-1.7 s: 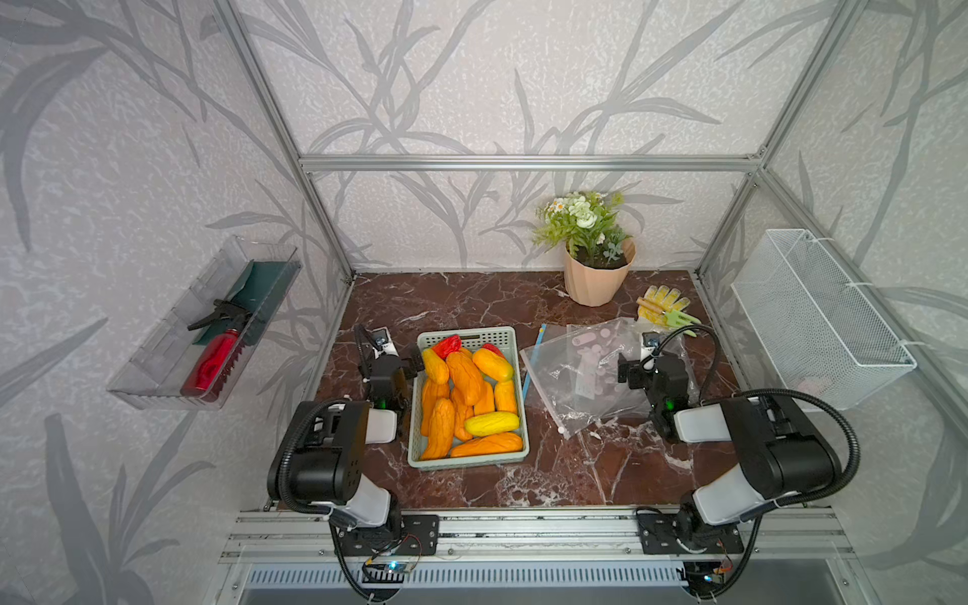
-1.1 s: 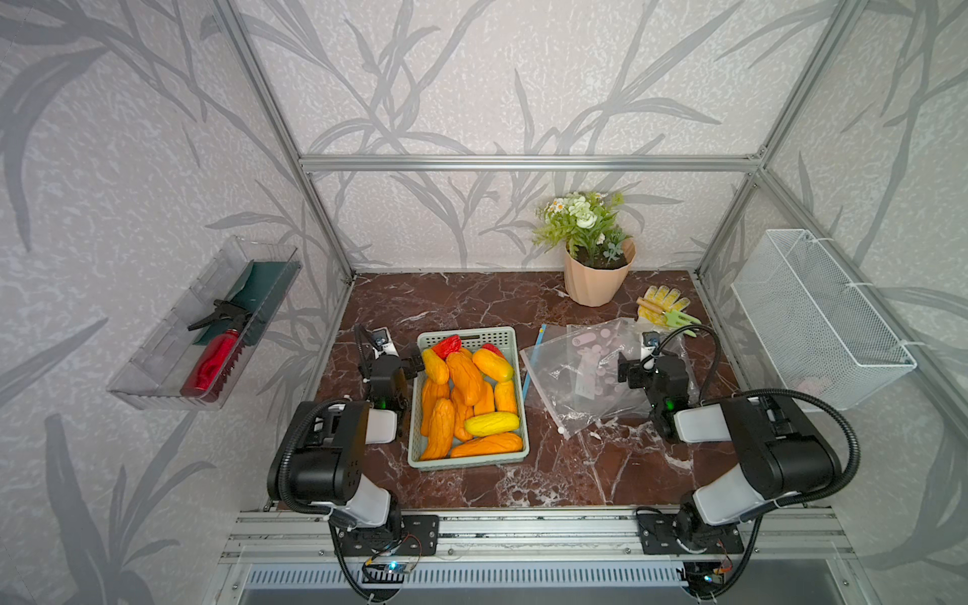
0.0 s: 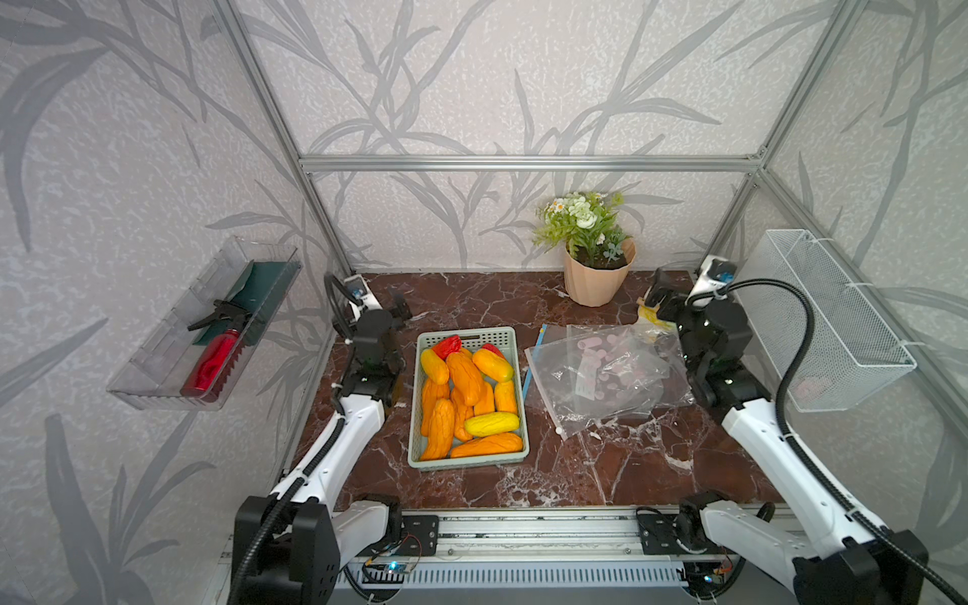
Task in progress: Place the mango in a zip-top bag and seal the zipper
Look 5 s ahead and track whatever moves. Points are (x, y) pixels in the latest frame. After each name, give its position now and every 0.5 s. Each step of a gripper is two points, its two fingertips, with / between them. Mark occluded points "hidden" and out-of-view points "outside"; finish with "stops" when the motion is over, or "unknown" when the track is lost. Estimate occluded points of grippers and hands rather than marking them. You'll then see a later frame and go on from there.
clear zip-top bag: (587, 372) (587, 372) (587, 372) (593, 367) (598, 362) (602, 357) stops
left gripper: (387, 306)/(404, 302) (414, 327)/(429, 331) (440, 349)/(454, 360) (466, 345)/(476, 358) (491, 341)/(499, 355) (514, 337)/(520, 351) (532, 331)/(537, 343) (551, 325)/(554, 336) stops
right gripper: (652, 290)/(672, 290) (598, 351)/(613, 355) (544, 411)/(554, 419) (554, 392)/(561, 398) (563, 372)/(569, 377) (568, 357)/(573, 361) (567, 349)/(571, 354) (566, 342)/(570, 346) stops

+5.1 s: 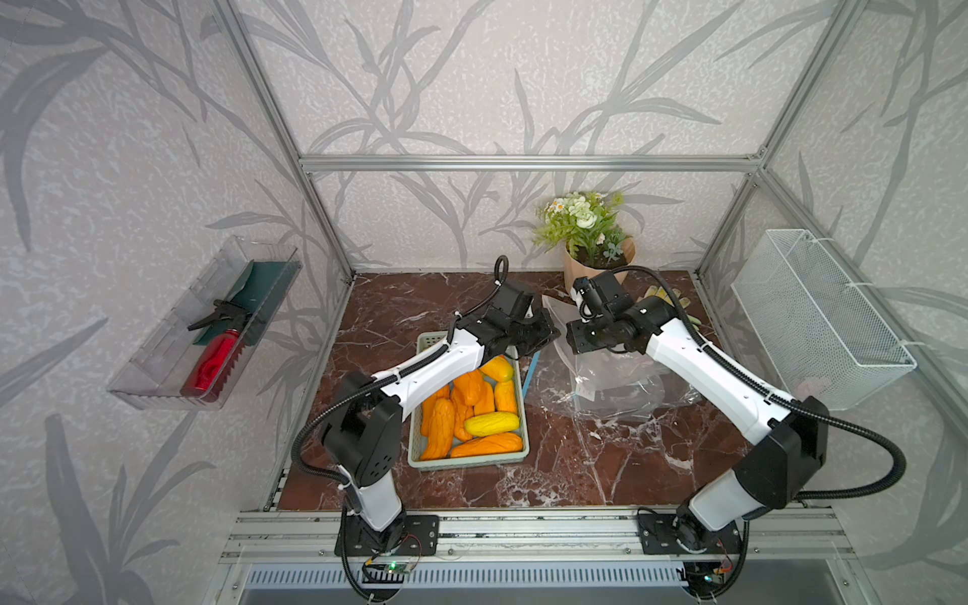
large orange mango: (466, 377) (466, 377) (466, 377) (466, 377) (466, 377) (465, 377) (496, 350) (531, 342) (544, 345) (543, 343) (554, 350)
left gripper: (552, 327)/(554, 331) (552, 325)/(554, 331) (546, 328)/(548, 337) (532, 324)/(533, 338) (487, 347)/(472, 368) (472, 363)/(454, 379) (501, 339)/(487, 353) (536, 328)/(522, 343) (550, 330)/(536, 343) (548, 329)/(534, 343) (545, 323)/(530, 341)

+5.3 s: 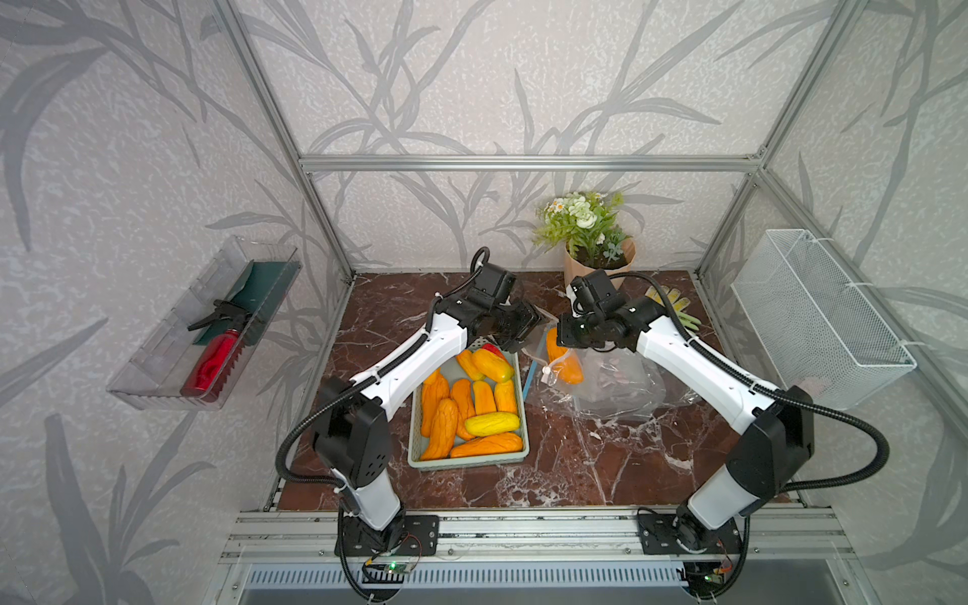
plump yellow mango: (493, 365) (493, 365) (493, 366) (493, 361) (532, 327) (541, 341) stops
left gripper: (543, 316)/(526, 337) (507, 333)/(492, 357) (493, 351)/(478, 372) (493, 349)/(479, 365) (532, 315)/(520, 328) (543, 323)/(527, 341) (508, 330)/(486, 350) (453, 344)/(427, 361) (445, 358)/(423, 366) stops

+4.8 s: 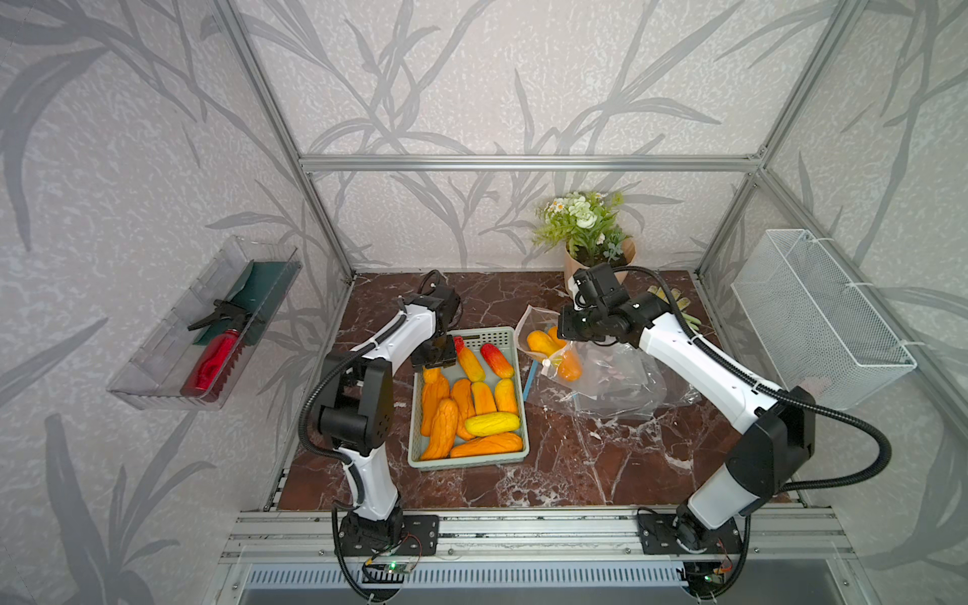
plump yellow mango: (546, 343) (547, 343) (550, 340) (558, 338) (564, 340) (567, 343) stops
small yellow mango: (433, 368) (454, 358) (519, 339) (549, 329) (556, 330) (559, 334) stops
long bright yellow mango: (493, 423) (493, 423) (493, 423) (493, 423) (493, 423) (493, 423) (493, 423) (493, 423) (493, 421) (494, 413) (509, 364)
left gripper: (446, 361)/(428, 366) (464, 354)/(447, 359) (527, 330)/(512, 341) (554, 314)/(537, 330) (532, 310)/(515, 331) (495, 383)/(481, 406) (491, 407)/(484, 430) (493, 412)/(488, 432) (495, 411)/(489, 430) (497, 406)/(491, 422) (513, 355)/(506, 373)
right gripper: (560, 325)/(564, 330) (560, 324)/(564, 329) (560, 320)/(564, 325) (564, 310)/(568, 315) (569, 308)/(573, 312) (571, 310)/(576, 314) stops

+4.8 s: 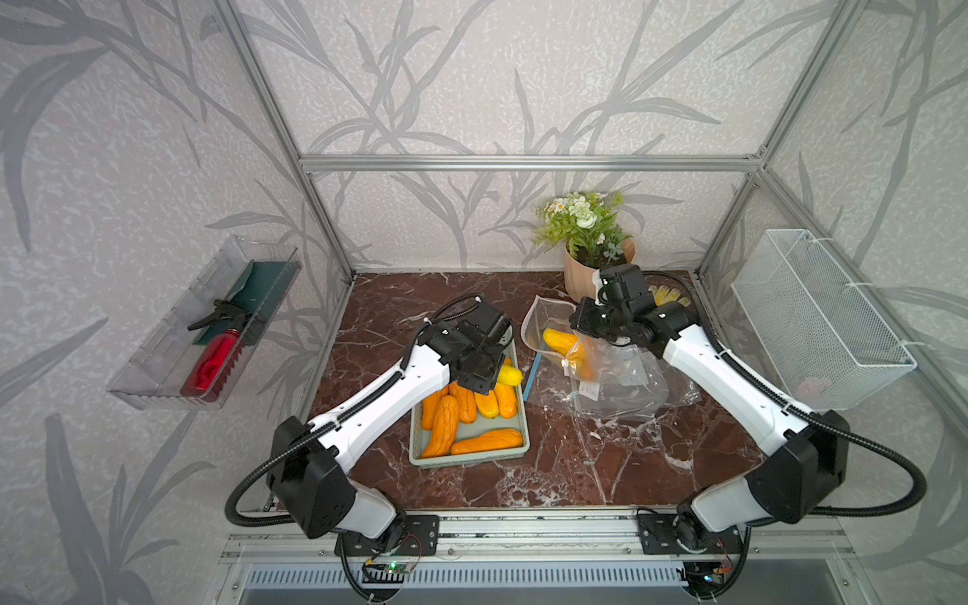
clear zip-top bag: (578, 346) (575, 343) (572, 340) (569, 340) (567, 339) stops
long bright yellow mango: (499, 374) (527, 345) (549, 336) (554, 351) (555, 352) (555, 352) (555, 352) (555, 350) (554, 348) stops
long orange mango: (442, 427) (442, 427) (442, 427) (442, 427) (442, 427) (442, 427) (478, 354) (522, 320) (549, 315) (550, 322) (550, 329)
left gripper: (502, 365)/(496, 383) (536, 336)/(525, 353) (560, 316)/(543, 333) (526, 343)/(500, 355) (478, 396)/(447, 396) (460, 419)/(434, 415) (487, 342)/(467, 348) (525, 307)/(509, 318) (549, 300)/(534, 314) (545, 303)/(532, 319) (541, 305)/(529, 323)
right gripper: (570, 318)/(575, 322) (570, 311)/(575, 316) (570, 307)/(574, 312) (569, 307)/(573, 312) (569, 307)/(573, 312) (569, 307)/(573, 312) (569, 307)/(573, 312) (570, 303)/(574, 308) (568, 299)/(573, 304) (563, 298)/(568, 302) (558, 297)/(563, 301)

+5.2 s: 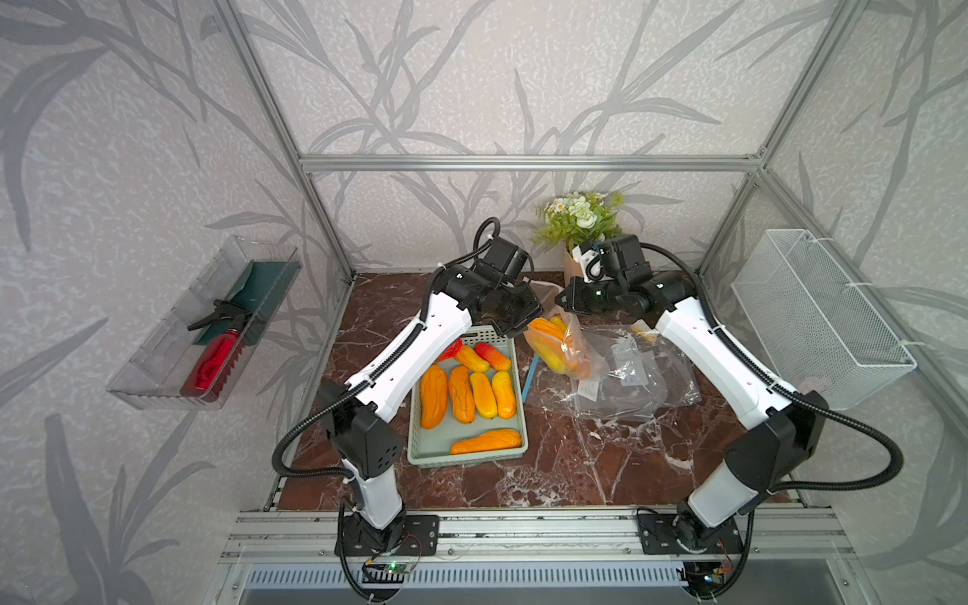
long orange mango: (551, 331) (553, 333) (559, 335) (563, 332) (568, 329) (567, 328) (564, 330) (564, 337) (567, 345) stops
left gripper: (540, 306)/(528, 324) (542, 306)/(531, 320) (547, 303)/(538, 312) (551, 299)/(544, 307) (554, 294)/(549, 302) (555, 292)/(551, 299) (555, 294)/(551, 301) (562, 306)/(557, 312) (575, 320)/(571, 326) (583, 329)/(578, 335) (585, 331)/(581, 337)
right gripper: (557, 296)/(561, 301) (554, 294)/(559, 299) (554, 295)/(558, 299) (569, 308)/(574, 315) (584, 321)/(590, 330) (584, 322)/(590, 330) (579, 318)/(584, 324) (578, 317)/(583, 322) (588, 328)/(592, 332) (591, 336)/(596, 341) (591, 339)/(596, 343)

